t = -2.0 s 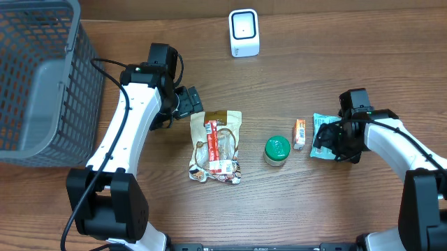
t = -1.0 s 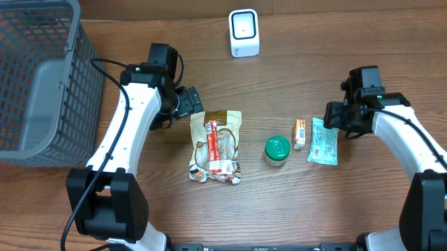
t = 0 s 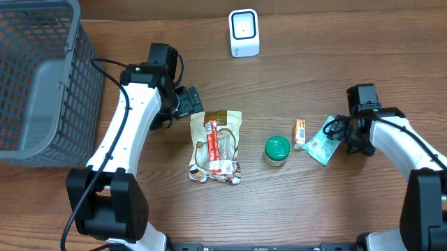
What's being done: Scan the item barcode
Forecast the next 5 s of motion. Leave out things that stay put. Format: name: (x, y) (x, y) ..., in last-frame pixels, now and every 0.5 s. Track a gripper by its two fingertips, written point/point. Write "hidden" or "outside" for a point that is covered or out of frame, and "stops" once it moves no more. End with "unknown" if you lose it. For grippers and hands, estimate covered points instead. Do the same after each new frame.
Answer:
teal wipes packet: (325, 141) (330, 141) (332, 143) (332, 143) (332, 143) (331, 143) (331, 142) (330, 139) (329, 129) (326, 119) (304, 112)
robot's right gripper: (336, 135)/(360, 144) (342, 137)/(369, 150) (340, 127)/(368, 139) (336, 133)/(361, 142) (336, 141)/(353, 148) (340, 142)/(345, 144) (341, 142)/(344, 143) (342, 146)/(345, 146) (347, 125)/(349, 126) (340, 116)/(342, 116) (316, 110)/(317, 110)

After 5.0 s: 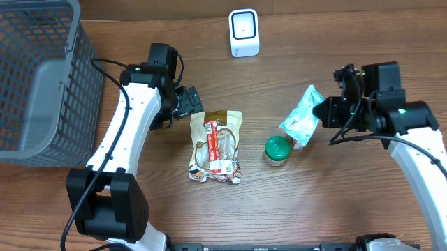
teal wipes packet: (304, 116) (297, 63) (281, 24) hidden hidden hidden hidden hidden (243, 6) (249, 6) hidden
robot's right gripper: (316, 110)/(318, 110) (314, 50)/(316, 50) (285, 8)/(286, 7) outside (259, 10)/(260, 10) (251, 12)/(252, 11) (252, 4)/(253, 3) (249, 14)/(249, 14) (249, 15)/(250, 14) (256, 10)/(257, 9) outside

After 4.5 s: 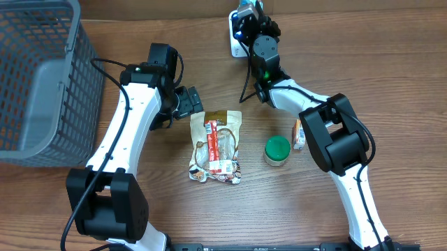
teal wipes packet: (249, 6) hidden hidden (357, 128) (353, 132) (350, 132) (350, 132) (355, 137) (356, 133) (357, 129) (358, 127)
robot's right gripper: (256, 10)/(257, 9) outside (328, 40)/(329, 40) (365, 107)/(367, 107) (355, 120)/(363, 119) (331, 117)/(353, 116) (329, 117)/(336, 119) (338, 145)/(351, 148) (341, 136)/(354, 139) (344, 134)/(360, 138) (317, 117)/(335, 123)

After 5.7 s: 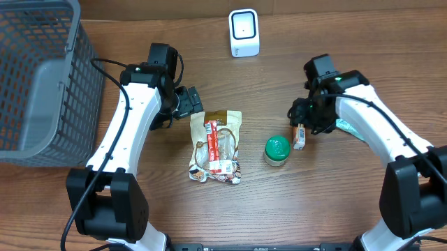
small orange tissue pack: (300, 134) (300, 134) (300, 134) (302, 134) (305, 134) stops
robot's right gripper: (292, 124)/(311, 127) (294, 125)/(314, 127) (294, 132)/(312, 134) (294, 136)/(311, 137) (304, 137)/(305, 137) (304, 137)/(317, 138) (305, 135)/(322, 136) (302, 137)/(320, 138) (301, 129)/(321, 131) (321, 129)/(321, 129) (317, 134)/(317, 134)

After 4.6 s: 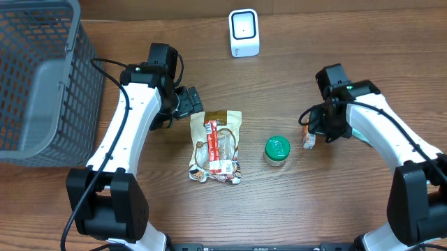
small orange tissue pack: (309, 134) (308, 134) (302, 134) (293, 134) stops
robot's right gripper: (321, 132)/(321, 132) (315, 134)/(315, 134) (311, 134)/(313, 134) (309, 132)/(312, 132) (301, 131)/(307, 132) (299, 133)/(305, 134) (297, 134)/(303, 135) (296, 137)/(302, 138) (296, 137)/(301, 138) (297, 138)/(302, 139) (300, 138)/(300, 138)

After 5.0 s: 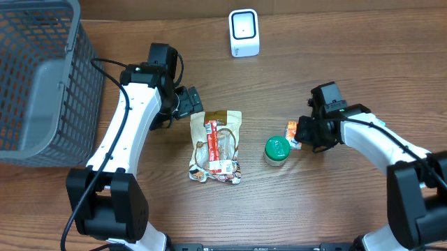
small orange tissue pack: (294, 135) (304, 108) (316, 71) (284, 37) hidden (243, 4) (243, 10) (242, 16) (242, 19) (245, 15) (255, 13)
robot's right gripper: (300, 138)/(300, 138) (314, 112)/(314, 112) (325, 74)/(325, 74) (301, 42)/(301, 42) (264, 21)/(264, 21) (254, 19)/(254, 19) (247, 14)/(247, 14) (246, 25)/(246, 25) (247, 25)/(247, 25) (249, 21)/(249, 21) (264, 25)/(264, 25)

